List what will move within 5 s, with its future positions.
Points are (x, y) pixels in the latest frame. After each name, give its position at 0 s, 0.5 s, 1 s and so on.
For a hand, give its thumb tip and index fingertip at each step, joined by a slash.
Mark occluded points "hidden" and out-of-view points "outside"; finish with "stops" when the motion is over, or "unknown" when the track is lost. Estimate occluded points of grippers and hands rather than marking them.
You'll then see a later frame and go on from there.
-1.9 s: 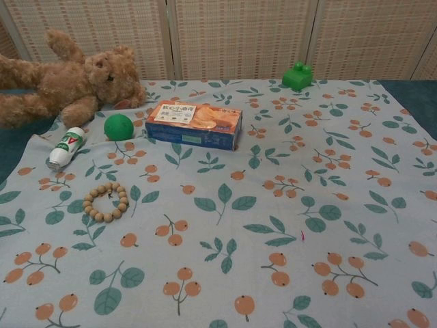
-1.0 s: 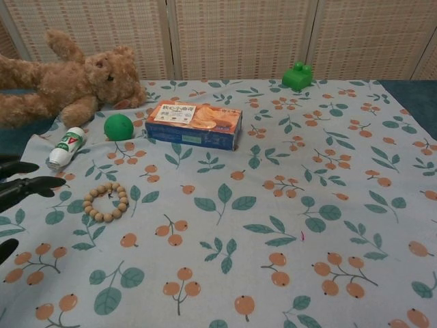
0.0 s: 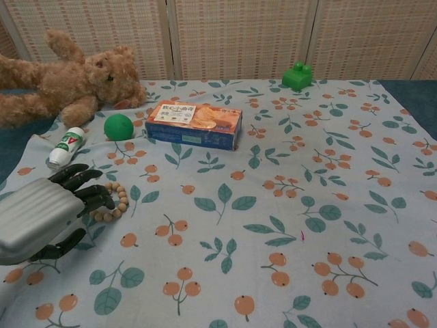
wooden bead bracelet: (106, 202) (106, 202) (105, 202) (101, 203) (100, 204) (99, 204) (97, 202) (93, 196) (89, 180) (71, 142) (84, 130)
five-fingered robot hand: (85, 231)/(113, 208) (85, 225)/(110, 209) (84, 225)/(106, 210) (81, 221)/(99, 210) (84, 223)/(100, 212) (88, 222)/(101, 214) (88, 216)/(98, 211) (89, 206)/(98, 200) (88, 180)/(97, 176) (69, 141)/(77, 135) (85, 121)/(82, 127)

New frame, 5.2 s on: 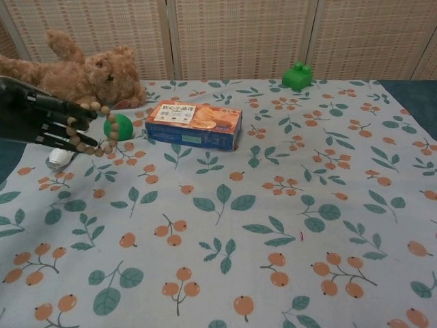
wooden bead bracelet: (93, 129) (90, 90) (80, 86) (75, 83) (77, 82) (78, 87) (80, 93) (81, 98) (83, 101) (83, 105) (85, 106)
five-fingered robot hand: (96, 115)/(87, 128) (86, 76)/(83, 93) (73, 67)/(80, 80) (63, 54)/(81, 64) (59, 50)/(74, 62) (64, 66)/(76, 68) (67, 72)/(83, 72) (61, 60)/(89, 79) (74, 69)/(90, 84) (80, 78)/(87, 85) (79, 82)/(92, 89)

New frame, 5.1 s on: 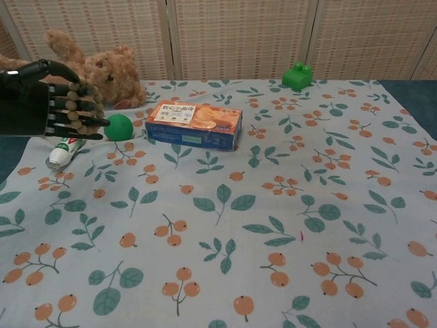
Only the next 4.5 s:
wooden bead bracelet: (85, 107) (74, 108) (82, 109) (91, 109) (87, 111) (87, 111) (86, 116) (91, 121) (105, 171) (116, 200)
five-fingered robot hand: (79, 82)/(92, 90) (79, 94)/(86, 93) (81, 91)/(97, 94) (83, 83)/(106, 94) (81, 79)/(93, 96) (80, 90)/(91, 96) (82, 105)/(103, 104) (85, 116)/(114, 117) (93, 176)/(122, 174) (95, 190)/(127, 168)

